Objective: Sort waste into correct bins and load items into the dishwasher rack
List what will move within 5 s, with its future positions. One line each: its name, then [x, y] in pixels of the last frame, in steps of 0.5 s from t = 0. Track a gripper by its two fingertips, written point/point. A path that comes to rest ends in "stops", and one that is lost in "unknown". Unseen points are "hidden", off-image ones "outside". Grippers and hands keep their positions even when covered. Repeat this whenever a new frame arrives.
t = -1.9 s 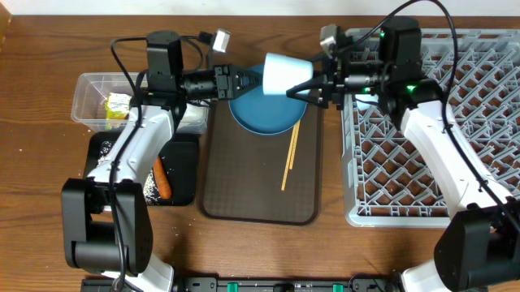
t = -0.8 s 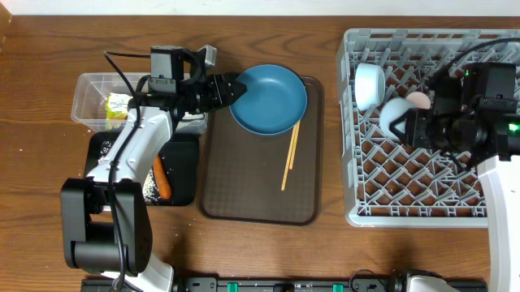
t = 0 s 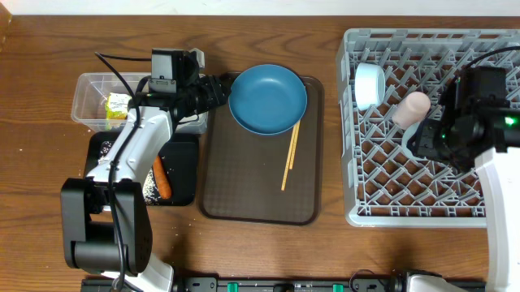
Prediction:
light blue cup: [420, 140] [414, 141] [408, 141] [403, 142] [401, 144] [399, 147] [398, 149] [398, 149] [398, 149] hidden hidden
robot's left gripper: [216, 94]/[228, 89] [216, 94]/[228, 89] [216, 95]/[228, 89] [216, 95]/[228, 90] [214, 98]/[229, 91] [214, 98]/[229, 91] [190, 94]/[215, 88] [182, 99]/[223, 92] [182, 105]/[223, 98] stops
robot's right gripper: [415, 145]/[437, 150] [408, 146]/[428, 151] [401, 139]/[420, 144] [397, 143]/[415, 148] [387, 141]/[423, 151] [380, 133]/[417, 141] [362, 118]/[396, 125] [333, 123]/[367, 122] [303, 120]/[335, 112] [274, 97]/[307, 83] [271, 91]/[299, 83]

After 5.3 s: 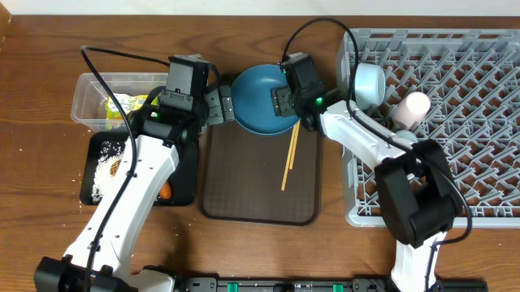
robot's right gripper: [276, 97]/[303, 91] [281, 96]/[306, 92] [275, 91]/[310, 86] [298, 90]/[315, 89] [301, 91]/[311, 90] [301, 91]/[311, 91] [296, 97]/[306, 97] [295, 98]/[304, 98] [295, 99]/[303, 99] [294, 100]/[303, 100] [288, 100]/[299, 100]

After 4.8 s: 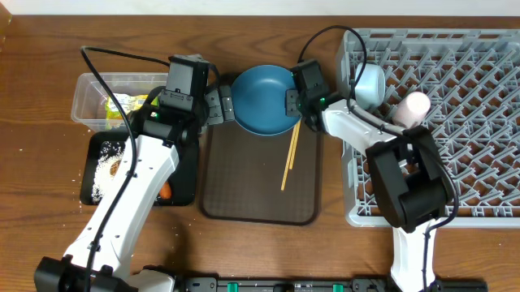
blue plate: [268, 100] [267, 100] [265, 100] [262, 103] [259, 106] [259, 106] [260, 106] [261, 106] [271, 91] [319, 84] [392, 90]
robot's right gripper: [292, 99]/[302, 99] [286, 100]/[297, 100] [286, 100]/[297, 100] [287, 101]/[297, 101] [291, 101]/[291, 101] [291, 103]/[291, 103] [292, 103]/[292, 103] [293, 102]/[293, 102] [301, 84]/[301, 84] [360, 77]/[360, 77] [443, 93]/[443, 93]

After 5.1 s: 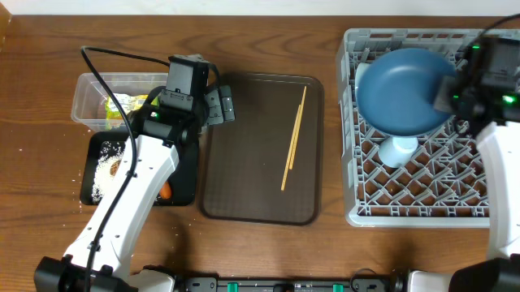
blue plate: [407, 92] [466, 104] [518, 108] hidden hidden [518, 135] [515, 139] [510, 143] [486, 143] [470, 142] [471, 141]
robot's right gripper: [459, 94]/[459, 94] outside outside outside outside outside outside [502, 75]/[518, 67] [451, 67]/[495, 55] [433, 77]/[446, 77] [473, 121]/[473, 121]

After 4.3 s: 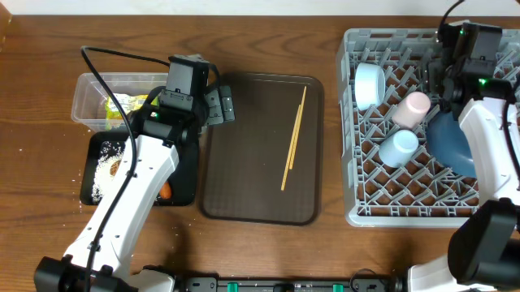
robot's right gripper: [432, 69]/[469, 64] [451, 105]/[451, 105] [495, 141]/[495, 141] [499, 155]/[499, 155] [450, 82]/[450, 82] [319, 88]/[320, 88] [278, 119]/[280, 119] [283, 129]/[286, 129] [288, 132]/[291, 133] [290, 134]/[295, 135] [283, 136]/[290, 137]

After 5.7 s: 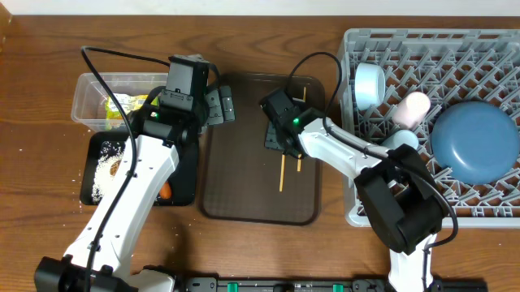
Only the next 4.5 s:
wooden chopstick: [284, 148] [284, 148] [284, 148] [288, 148] [288, 144] [287, 138] [285, 134] stops
robot's right gripper: [274, 141]/[287, 144] [282, 142]/[288, 144] [287, 143]/[287, 143] [289, 140]/[289, 140] [290, 134]/[290, 134] [286, 128]/[286, 128] [286, 129]/[288, 130] [280, 137]/[290, 138] [280, 141]/[290, 143] [286, 140]/[292, 142]

